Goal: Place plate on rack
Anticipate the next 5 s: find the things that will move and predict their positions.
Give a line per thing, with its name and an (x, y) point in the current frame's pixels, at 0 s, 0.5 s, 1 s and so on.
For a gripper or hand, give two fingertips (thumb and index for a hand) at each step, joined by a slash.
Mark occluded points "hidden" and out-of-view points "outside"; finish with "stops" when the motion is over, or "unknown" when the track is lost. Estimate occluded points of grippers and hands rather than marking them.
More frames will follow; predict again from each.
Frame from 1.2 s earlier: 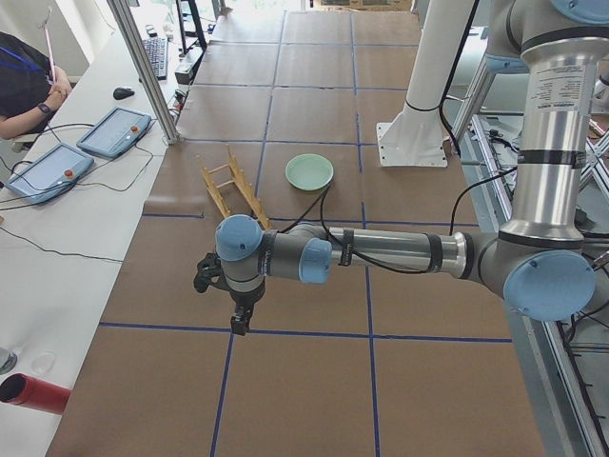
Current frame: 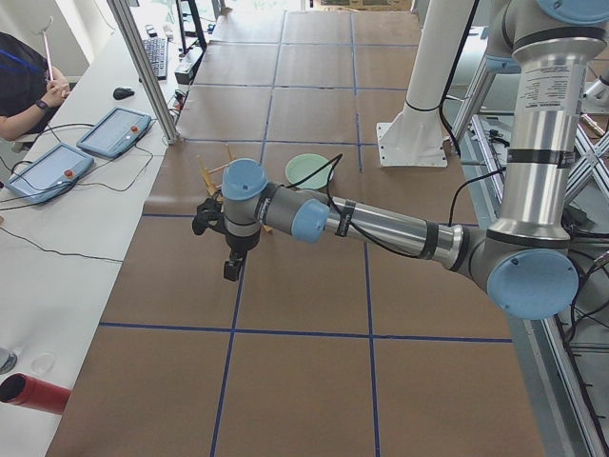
light green plate: (309, 171) (309, 171) (309, 171) (309, 171) (309, 172) (310, 172) (301, 161) (285, 142) (269, 123) (230, 107) (215, 115)
robot gripper: (230, 280)/(233, 276) (238, 214)/(240, 210) (259, 192)/(260, 188) (281, 175)/(281, 170) (299, 161)/(298, 156) (301, 161)/(300, 158) (295, 147)/(294, 144) (282, 124)/(281, 121) (269, 101)/(269, 98) (233, 88)/(233, 85) (219, 98)/(219, 95)
human hand on the left: (57, 84)/(67, 87) (65, 94)/(72, 95) (66, 95)/(72, 96) (66, 95)/(72, 96) (66, 95)/(72, 96) (66, 95)/(72, 96) (64, 93)/(71, 95) (62, 90)/(69, 93) (60, 87)/(68, 92) (47, 75)/(54, 90) (46, 72)/(52, 89)
human hand on the right: (51, 80)/(50, 89) (65, 84)/(62, 90) (66, 85)/(63, 90) (66, 85)/(63, 90) (66, 85)/(63, 90) (66, 85)/(63, 90) (63, 83)/(62, 90) (58, 81)/(59, 88) (54, 78)/(57, 87) (47, 71)/(39, 79) (47, 70)/(36, 78)

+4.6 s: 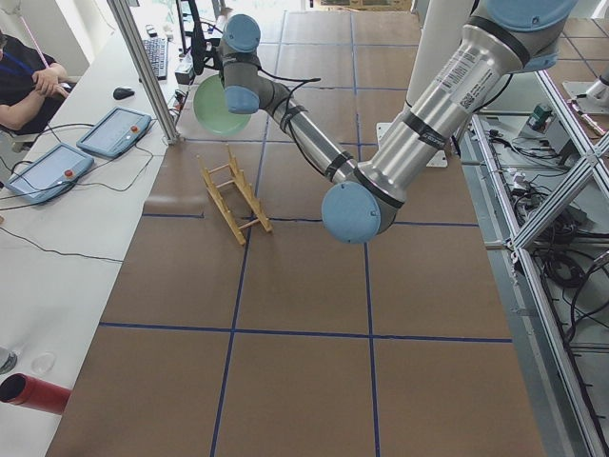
light green plate: (223, 105) (213, 118) (203, 131) (202, 141) (207, 150) (211, 157) (214, 161) (215, 159) stops
robot gripper: (226, 86)/(226, 83) (217, 101)/(217, 98) (208, 116)/(208, 113) (207, 127)/(207, 124) (212, 136)/(212, 133) (219, 144)/(217, 141) (224, 156)/(220, 153) (225, 174)/(222, 170) (226, 192)/(224, 188) (222, 250)/(222, 246) (214, 329)/(217, 325)

